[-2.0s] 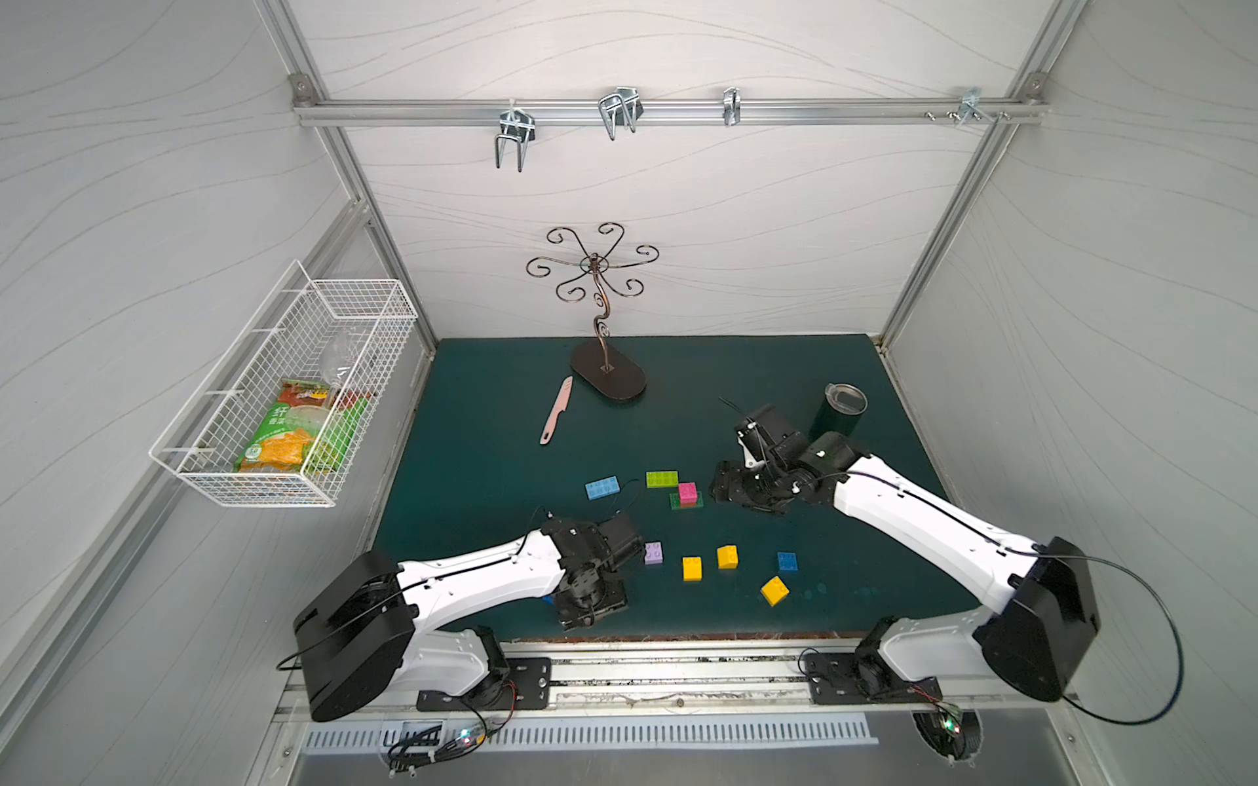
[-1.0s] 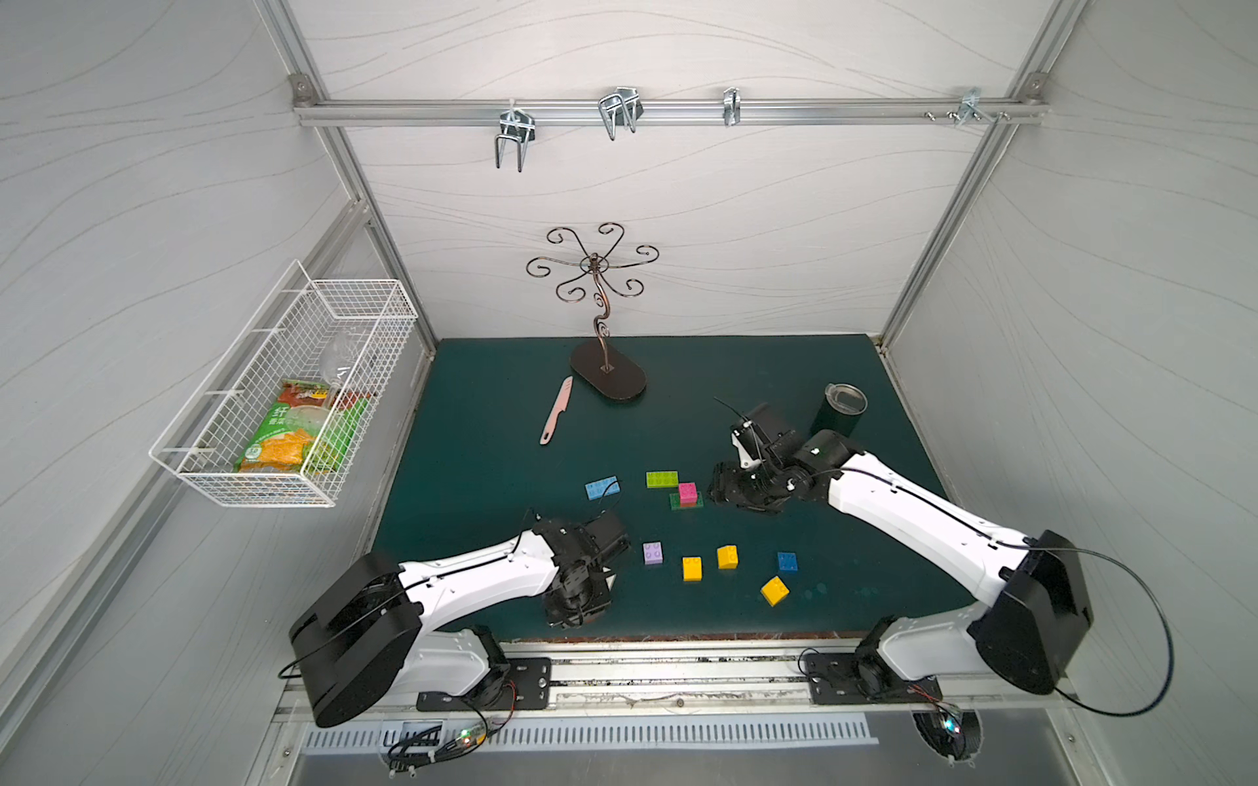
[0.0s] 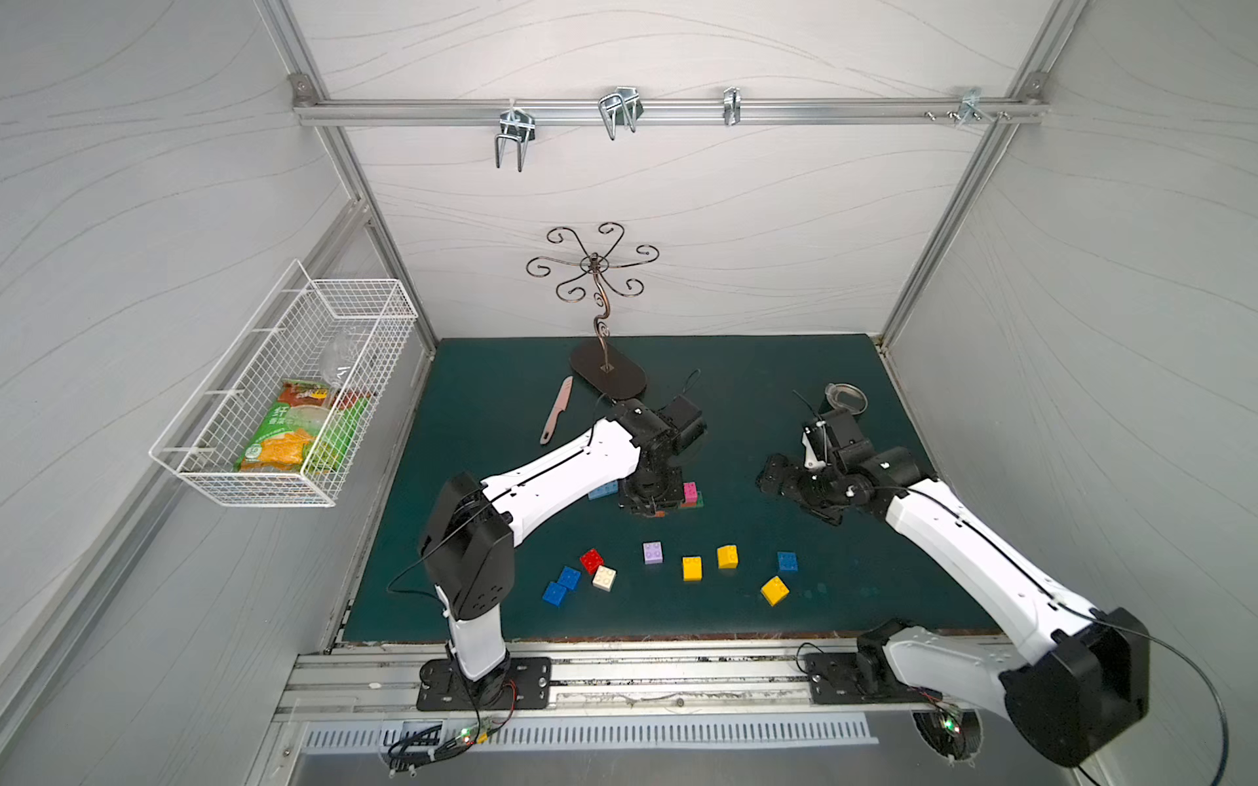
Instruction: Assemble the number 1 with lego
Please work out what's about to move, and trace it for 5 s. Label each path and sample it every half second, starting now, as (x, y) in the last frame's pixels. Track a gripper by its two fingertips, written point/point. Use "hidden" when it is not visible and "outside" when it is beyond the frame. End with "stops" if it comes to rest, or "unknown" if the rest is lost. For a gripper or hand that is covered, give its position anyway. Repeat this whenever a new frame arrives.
orange lego brick: (655, 513) (646, 521) (637, 521) (637, 521) (637, 521) (637, 521) (637, 521) (637, 521) (650, 499) (672, 464) (684, 477)
left gripper: (645, 513)/(664, 513) (636, 518)/(656, 518) (627, 517)/(647, 517) (627, 516)/(649, 516) (625, 513)/(649, 513) (625, 513)/(648, 513) (625, 513)/(648, 513) (625, 513)/(647, 513) (639, 494)/(660, 493) (662, 462)/(682, 460) (674, 474)/(694, 472)

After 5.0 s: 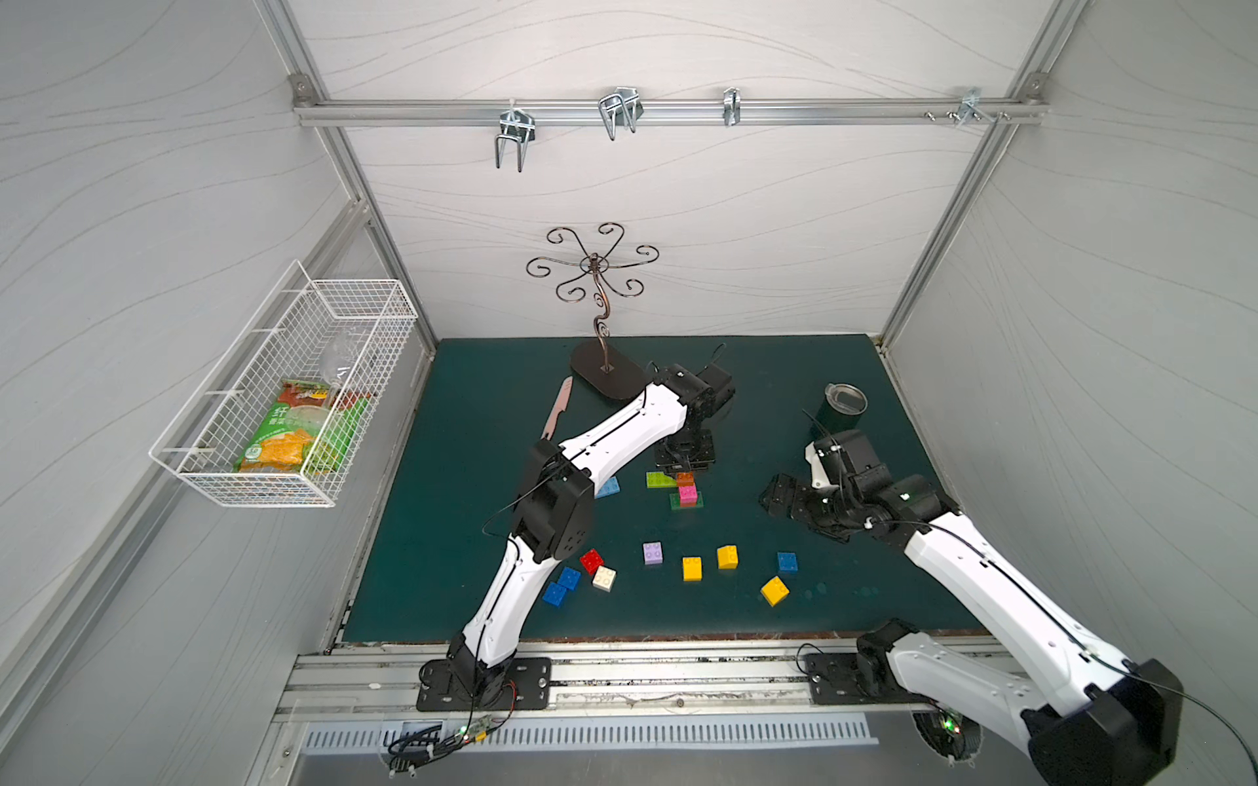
left gripper: (674, 474)/(694, 472) (676, 477)/(696, 476) (678, 480)/(698, 478) (676, 481)/(698, 479) (677, 482)/(698, 480) (680, 483)/(702, 483) (680, 483)/(702, 483) (679, 483)/(703, 483) (672, 477)/(711, 476) (658, 462)/(678, 479) (612, 485)/(611, 522)
right gripper: (763, 503)/(812, 529) (761, 503)/(812, 529) (761, 503)/(812, 529) (763, 503)/(812, 528) (763, 501)/(812, 527) (763, 503)/(812, 529) (765, 503)/(814, 529) (766, 505)/(815, 530) (762, 509)/(811, 531) (737, 524)/(789, 539) (717, 542)/(767, 551)

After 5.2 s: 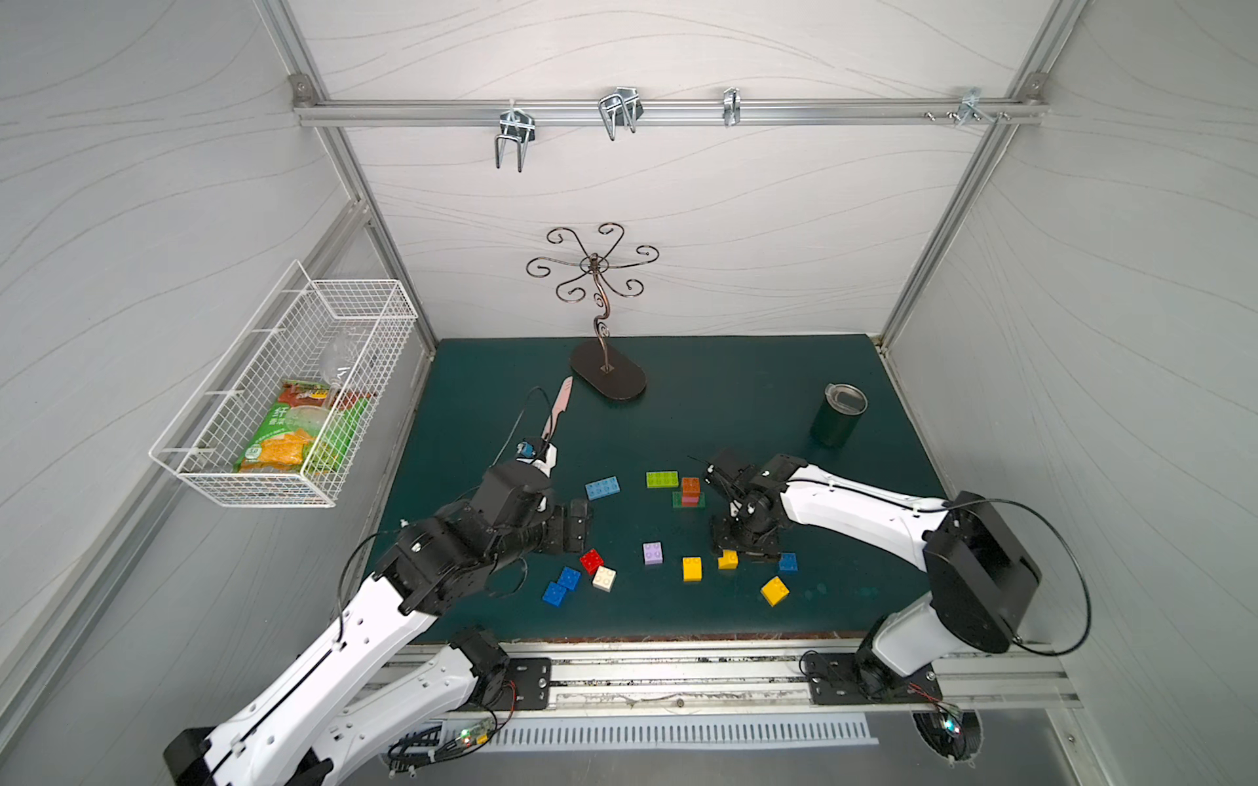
yellow lego brick: (727, 558) (727, 558) (727, 558) (727, 558) (702, 499) (696, 477) stops
right gripper: (714, 548)/(761, 556) (712, 550)/(753, 554) (714, 552)/(746, 555) (715, 554)/(739, 556) (692, 493)/(715, 497) (684, 470)/(708, 474) (682, 472)/(706, 474) stops

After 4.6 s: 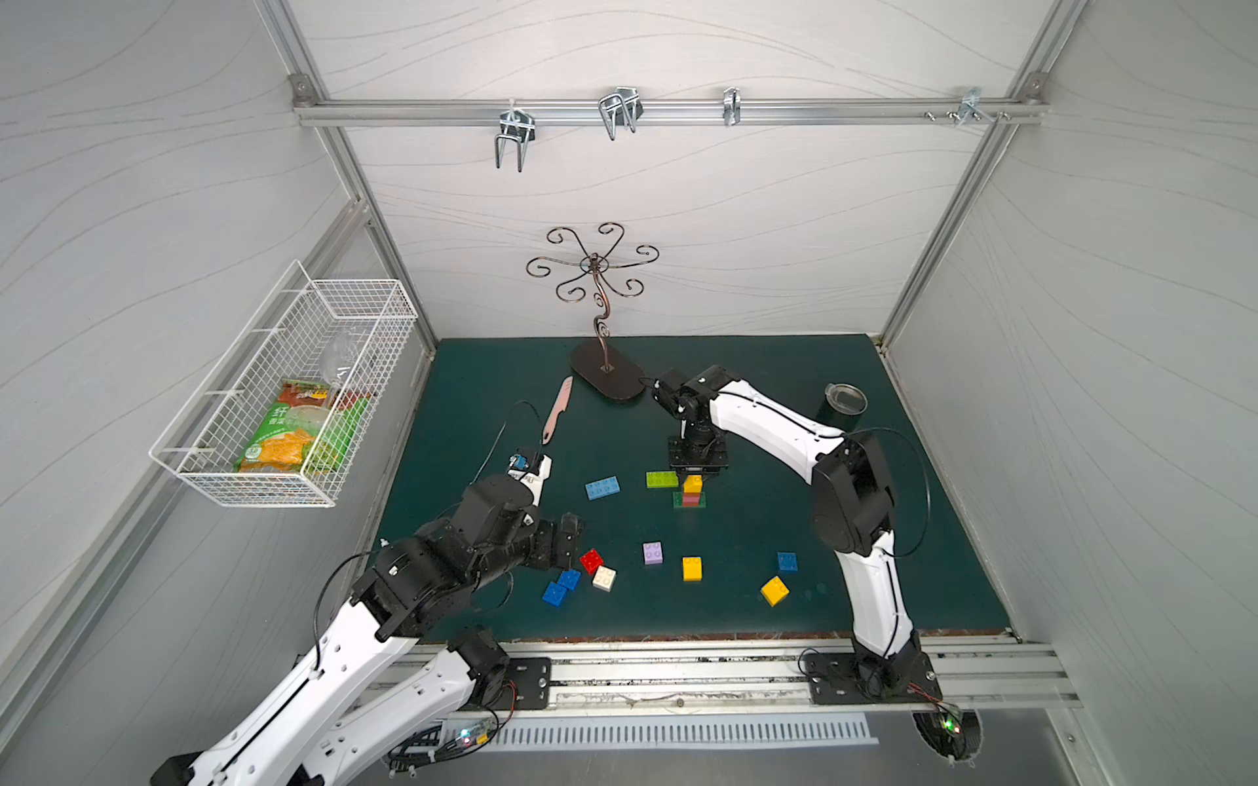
orange lego brick: (690, 487) (690, 487) (690, 487) (690, 487) (690, 487) (690, 487) hidden hidden hidden (682, 460) (682, 460)
yellow lego brick: (692, 483) (692, 482) (692, 481) (692, 481) (692, 481) (692, 480) (689, 483) (685, 479) (683, 467) (681, 456) hidden
right gripper: (680, 476)/(706, 476) (676, 478)/(710, 478) (680, 468)/(727, 472) (682, 483)/(718, 493) (685, 498)/(710, 515) (684, 501)/(704, 519) (676, 493)/(698, 510) (667, 482)/(692, 496) (662, 469)/(688, 479) (657, 456)/(684, 462) (645, 458)/(678, 463)

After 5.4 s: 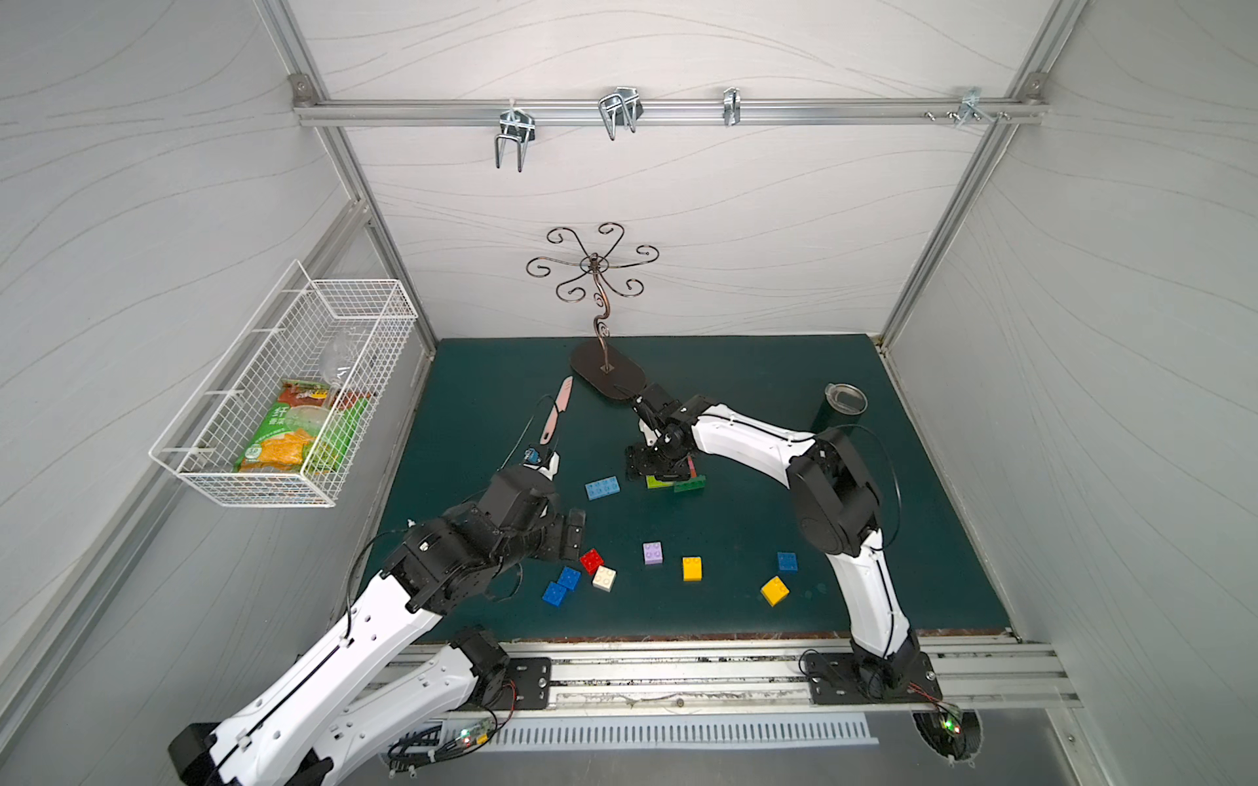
lime green lego brick: (662, 479) (649, 487) (655, 502) (657, 505) (657, 505) (657, 505) (657, 505) hidden hidden hidden hidden
right gripper: (629, 472)/(672, 477) (618, 481)/(662, 487) (626, 488)/(670, 500) (642, 494)/(691, 508) (638, 497)/(688, 511) (630, 497)/(678, 506) (637, 506)/(675, 508) (637, 519)/(680, 520) (637, 533)/(684, 533) (637, 548)/(679, 548) (639, 556)/(669, 556)

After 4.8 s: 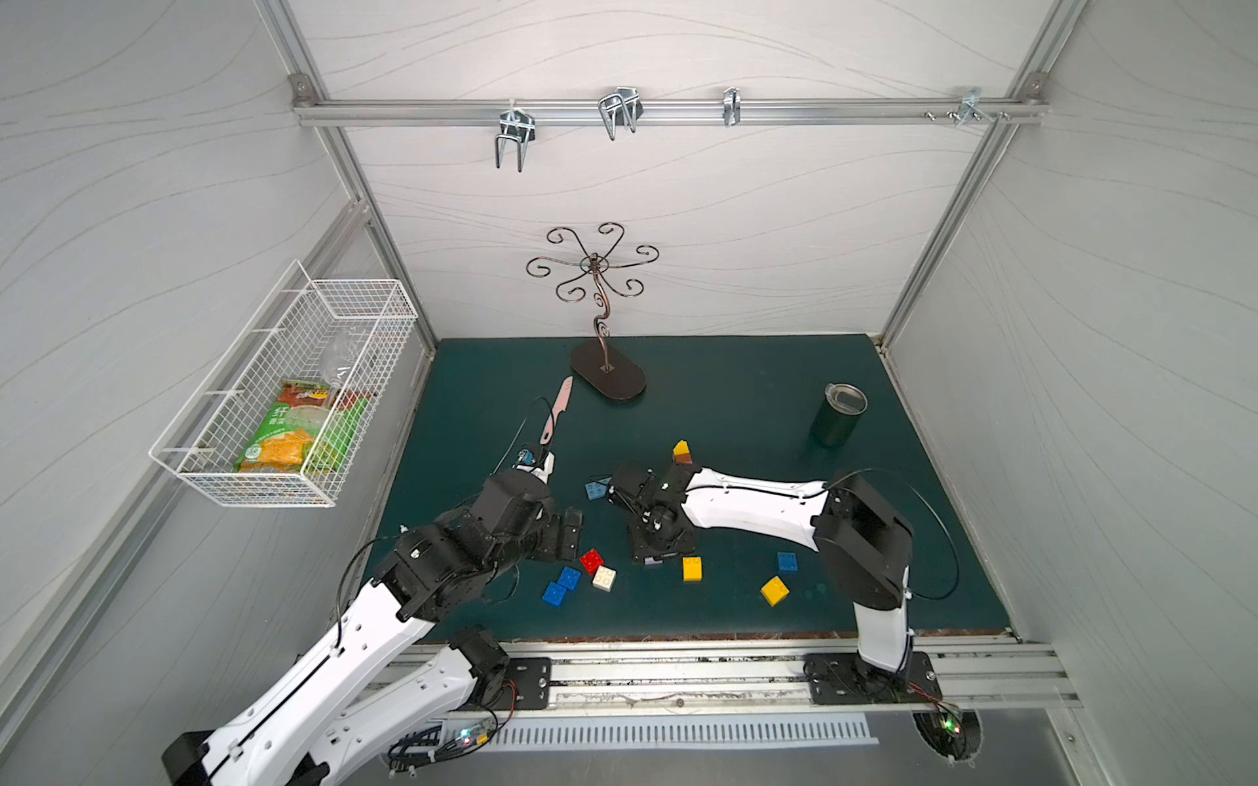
lilac lego brick: (653, 554) (653, 554) (662, 522) (663, 506) stops
right gripper: (637, 556)/(672, 556) (641, 556)/(665, 556) (650, 524)/(674, 524) (651, 506)/(675, 508) (650, 504)/(673, 506) (649, 505)/(672, 507) (648, 505)/(673, 507) (646, 508)/(678, 510) (676, 518)/(722, 524) (759, 526)/(812, 549) (774, 547)/(816, 569)

